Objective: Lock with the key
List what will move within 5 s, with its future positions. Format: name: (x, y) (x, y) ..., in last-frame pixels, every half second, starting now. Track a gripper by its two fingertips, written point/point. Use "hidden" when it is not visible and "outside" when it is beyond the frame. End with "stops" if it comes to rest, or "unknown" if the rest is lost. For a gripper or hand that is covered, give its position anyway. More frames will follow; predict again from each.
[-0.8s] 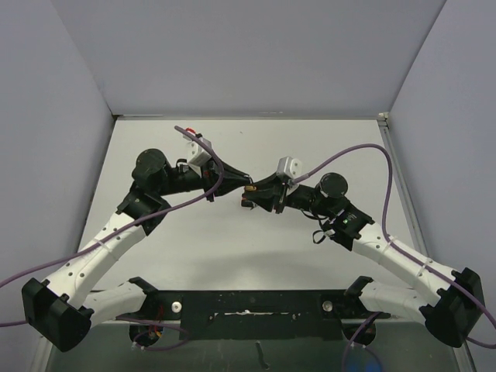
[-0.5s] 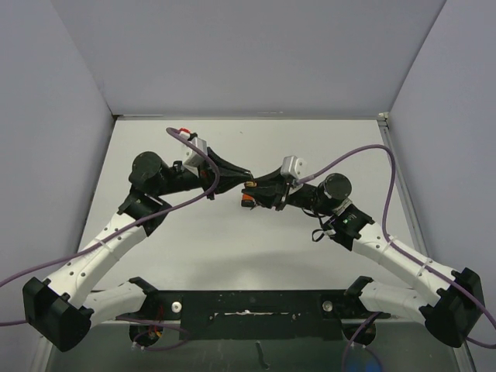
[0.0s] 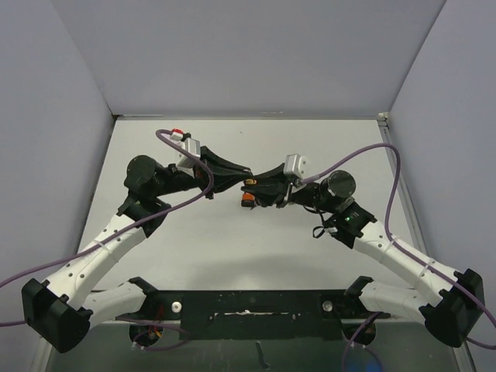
brass padlock: (250, 179) (252, 178) (253, 179) (243, 175) (241, 181) (241, 186) (241, 185) (234, 178) (222, 176) (209, 188) (206, 209)
small silver keys: hidden hidden hidden (244, 188) (244, 195) (243, 201) (242, 200) (239, 198) (235, 200) (229, 202) (221, 201)
robot's left gripper: (253, 174)/(253, 176) (254, 173)/(254, 175) (255, 171)/(255, 173) (245, 167)/(246, 168) (241, 170)/(242, 171) (242, 175)/(242, 176) (242, 175)/(242, 176) (239, 172)/(239, 174) (218, 148)/(219, 149) (206, 185)/(207, 185) (203, 208)/(204, 208)
robot's right gripper: (241, 186)/(243, 179) (241, 184)/(243, 177) (243, 184)/(246, 177) (253, 209)/(267, 182) (251, 202)/(260, 187) (241, 204)/(249, 188) (239, 197)/(243, 189) (238, 197)/(240, 193) (232, 211)/(233, 208) (227, 201)/(229, 199) (222, 198)/(224, 196)

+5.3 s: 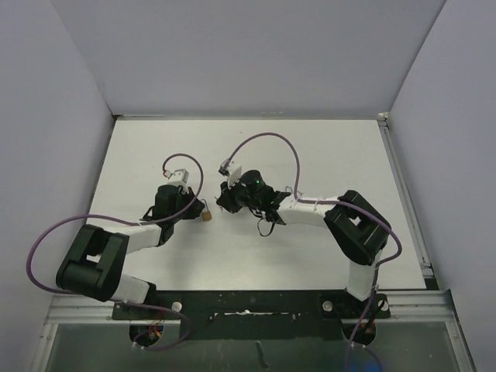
robot's left gripper: (202, 205)/(203, 204) (198, 202)/(203, 202) (197, 199)/(204, 198) (195, 192)/(202, 192) (191, 188)/(199, 188) (186, 185)/(196, 185) (166, 181)/(181, 180) (141, 184)/(167, 177) (143, 185)/(171, 179) (140, 181)/(169, 175) (135, 180)/(163, 170)
robot's right gripper: (218, 202)/(219, 200) (213, 203)/(214, 202) (214, 203)/(216, 202) (212, 205)/(215, 202) (211, 204)/(217, 199) (237, 175)/(250, 166) (317, 165)/(341, 164) (355, 166)/(385, 173) (358, 173)/(388, 182) stops

